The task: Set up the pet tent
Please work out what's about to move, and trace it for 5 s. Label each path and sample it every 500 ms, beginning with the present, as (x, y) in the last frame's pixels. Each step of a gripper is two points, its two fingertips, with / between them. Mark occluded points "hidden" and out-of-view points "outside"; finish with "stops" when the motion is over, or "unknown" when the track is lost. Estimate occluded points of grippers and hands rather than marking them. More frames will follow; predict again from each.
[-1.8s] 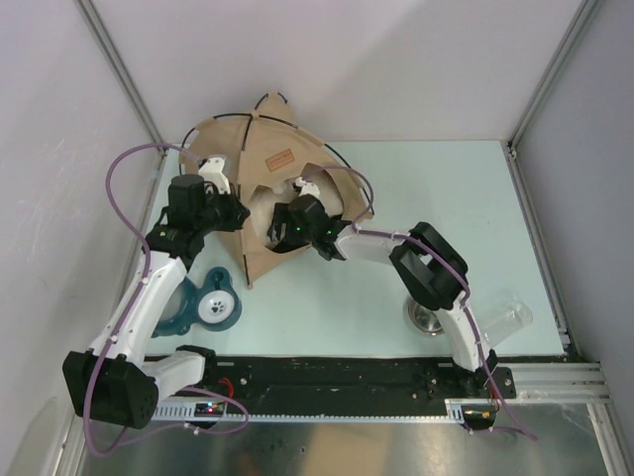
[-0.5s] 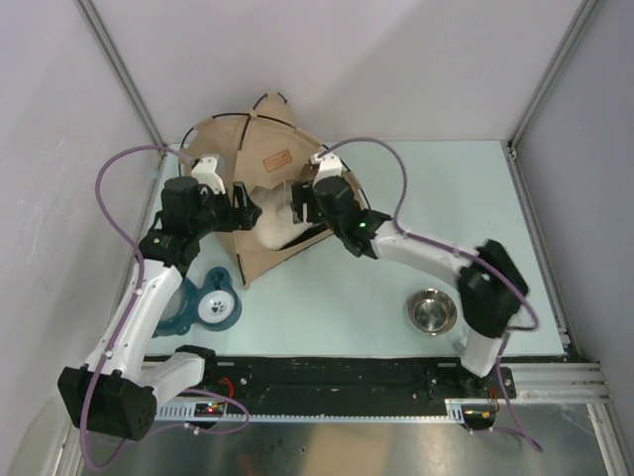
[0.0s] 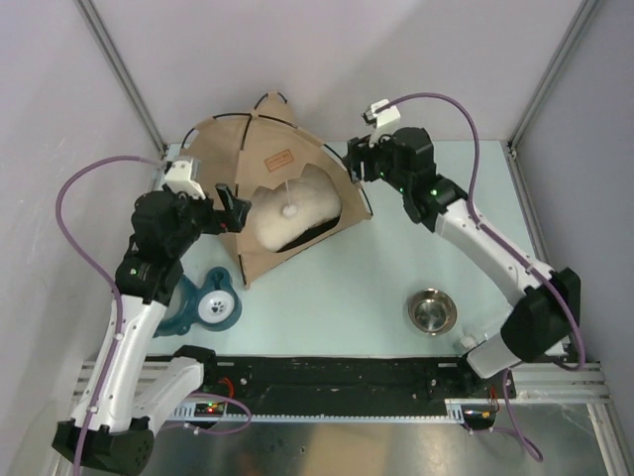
tan fabric pet tent: (269, 188) (269, 188) (269, 185) (300, 188) (301, 196) (302, 188) (300, 187) stops
white fluffy cushion: (295, 209) (295, 209) (293, 205) (304, 217) (308, 225) (305, 216) (302, 216) stops
robot's left gripper: (214, 200)/(248, 201) (215, 211)/(248, 211) (224, 215)/(253, 213) (228, 217)/(257, 215) (239, 219)/(255, 217) (239, 201)/(248, 199) (220, 196)/(252, 192) (218, 200)/(251, 198) (200, 230)/(234, 223) (196, 242)/(229, 232) (205, 241)/(237, 231)
robot's right gripper: (343, 160)/(363, 150) (338, 161)/(346, 155) (336, 154)/(336, 154) (361, 170)/(361, 170) (362, 182)/(363, 182) (356, 178)/(364, 172) (349, 176)/(374, 160) (352, 194)/(381, 175) (412, 243)/(441, 245) (438, 287)/(461, 303) (442, 295)/(465, 312)

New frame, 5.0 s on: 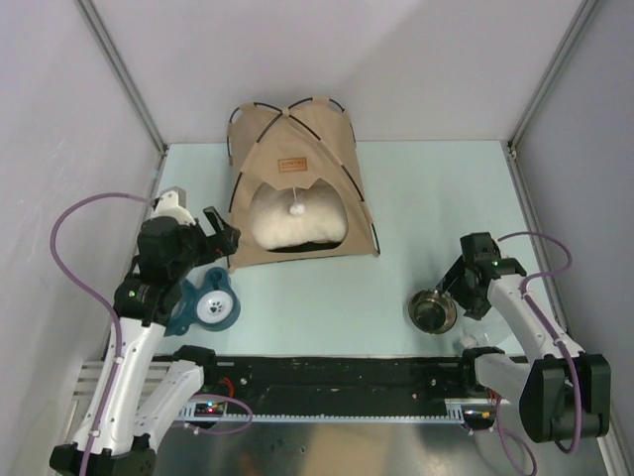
steel bowl: (432, 311) (422, 306) (398, 287) (354, 265) (311, 257) (295, 255) (280, 254) (226, 245) (180, 259) (163, 279) (160, 287)
robot's left gripper: (205, 241)/(237, 230) (199, 231)/(231, 220) (194, 229)/(227, 219) (247, 249)/(272, 247) (267, 262)/(288, 260) (277, 260)/(277, 260) (270, 260)/(270, 260) (208, 261)/(208, 261) (154, 279)/(154, 279) (160, 303)/(160, 303) (153, 309)/(153, 309)
robot's right gripper: (442, 295)/(465, 312) (437, 310)/(444, 315) (426, 308)/(426, 308) (361, 260)/(361, 260) (327, 252)/(327, 252) (317, 255)/(317, 255) (303, 245)/(335, 239) (362, 205)/(394, 210) (370, 206)/(401, 211) (374, 208)/(403, 215) (380, 216)/(409, 223)

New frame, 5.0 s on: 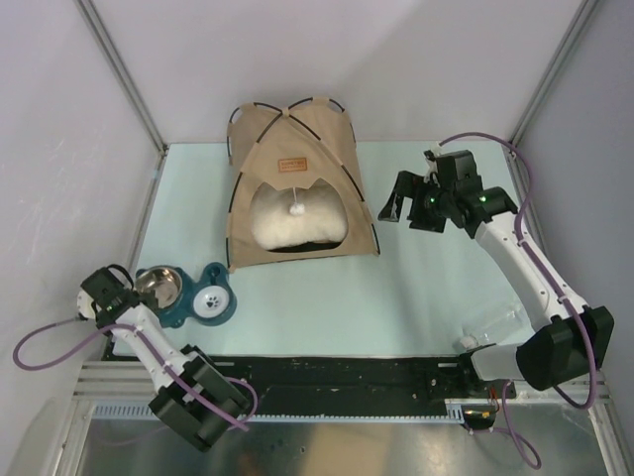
clear plastic bottle: (497, 325) (497, 325) (497, 325) (497, 325) (497, 325) (497, 325) (497, 325) (497, 325) (497, 325) (493, 321) (477, 307)
robot's left gripper: (154, 309)/(154, 309) (156, 313)/(156, 311) (152, 321)/(154, 300) (149, 309)/(150, 304) (161, 314)/(161, 312) (146, 293)/(147, 289) (161, 260)/(172, 245) (176, 256)/(202, 235) (167, 245)/(193, 222) (163, 245)/(189, 221) (160, 244)/(187, 220)
robot's right gripper: (381, 217)/(409, 224) (382, 221)/(411, 229) (382, 225)/(410, 233) (385, 226)/(415, 234) (386, 228)/(415, 236) (392, 227)/(423, 236) (453, 222)/(484, 242) (510, 254)/(531, 285) (514, 291)/(527, 325) (497, 306)/(510, 339) (458, 296)/(479, 322)

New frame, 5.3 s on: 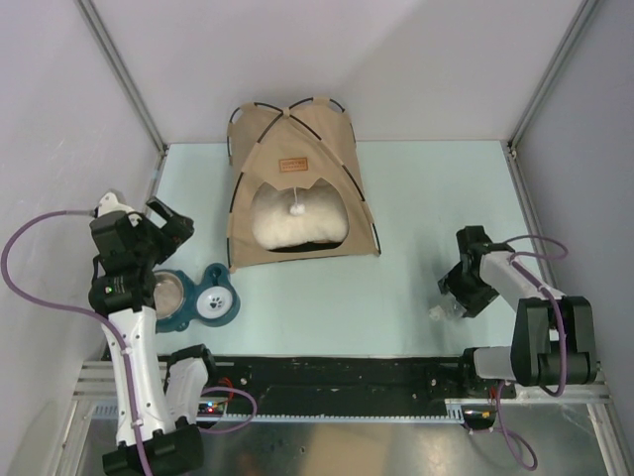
clear plastic bottle: (464, 296) (437, 269) (363, 233) (308, 219) (284, 213) (269, 217) (258, 223) (256, 223) (245, 229) (218, 244) (195, 257)
robot's left gripper: (162, 244)/(189, 220) (180, 238)/(205, 217) (211, 231)/(237, 224) (214, 196)/(237, 205) (249, 190)/(253, 204) (258, 195)/(261, 214) (262, 195)/(265, 209) (260, 195)/(264, 205) (230, 203)/(249, 203) (172, 234)/(199, 223) (171, 246)/(196, 233)
robot's right gripper: (446, 296)/(464, 314) (424, 269)/(447, 280) (344, 249)/(364, 240) (292, 250)/(299, 228) (288, 260)/(280, 233) (270, 254)/(260, 234) (258, 266)/(250, 249) (257, 265)/(253, 241) (311, 226)/(325, 207) (306, 247)/(327, 229) (310, 247)/(332, 233)

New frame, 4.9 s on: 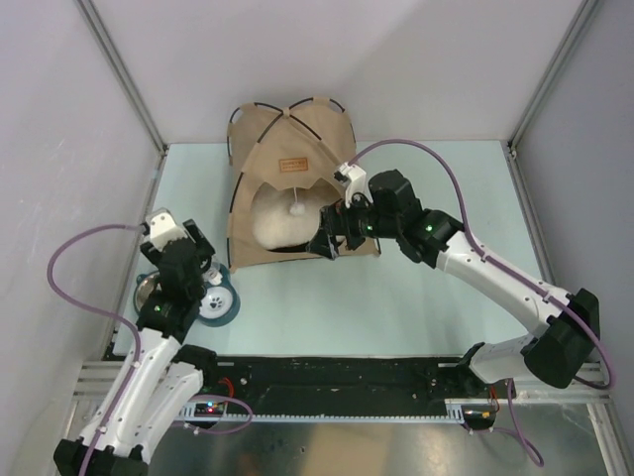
clear plastic bottle: (194, 257) (198, 257) (205, 261) (207, 263) (210, 264) (212, 263) (210, 262) (207, 260) stops
robot's left gripper: (169, 245)/(195, 232) (167, 238)/(192, 224) (172, 244)/(198, 230) (174, 247)/(198, 233) (179, 247)/(204, 233) (183, 246)/(207, 234) (178, 254)/(210, 237) (161, 248)/(195, 227) (153, 229)/(186, 212) (179, 222)/(179, 222) (188, 235)/(188, 235)
robot's right gripper: (308, 247)/(330, 232) (315, 241)/(337, 229) (319, 236)/(339, 227) (320, 236)/(339, 227) (325, 235)/(344, 228) (326, 236)/(345, 229) (326, 236)/(345, 229) (324, 232)/(342, 226) (321, 234)/(338, 227) (321, 239)/(339, 231) (322, 240)/(340, 232)

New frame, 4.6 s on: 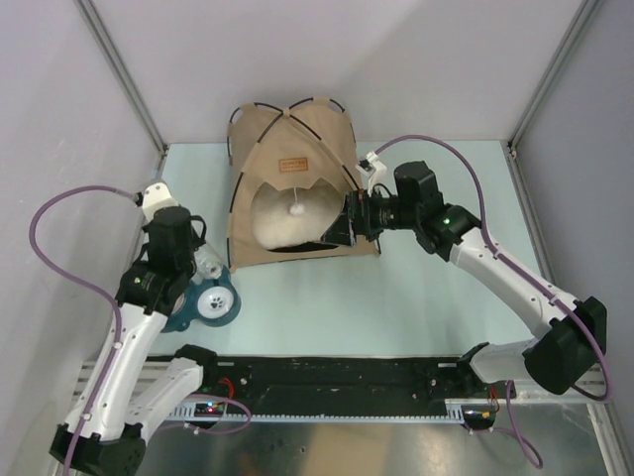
steel bowl: (162, 296) (162, 296) hidden hidden hidden hidden hidden hidden (149, 304) (149, 304) hidden
clear plastic bottle: (202, 257) (203, 258) (204, 256) (205, 255) (206, 254) (205, 255) (203, 258) (193, 264) (191, 265) (190, 265) hidden
teal pet feeder base: (189, 298) (189, 298) (189, 298) (189, 298) (189, 298) (189, 298) (188, 300) (180, 306) stops
robot's left gripper: (181, 227)/(181, 227) (189, 236)/(189, 236) (190, 239)/(190, 239) (194, 236)/(194, 236) (197, 238)/(197, 238) (197, 240)/(197, 240) (186, 247)/(197, 234) (170, 251)/(200, 226) (163, 246)/(197, 224) (169, 242)/(206, 231) (242, 244)/(275, 248)
robot's right gripper: (322, 239)/(339, 231) (323, 241)/(341, 233) (324, 243)/(342, 236) (323, 243)/(341, 235) (322, 243)/(340, 236) (321, 244)/(338, 237) (319, 239)/(336, 233) (321, 236)/(337, 229) (323, 236)/(341, 228) (380, 226)/(409, 224) (461, 232)/(500, 246)

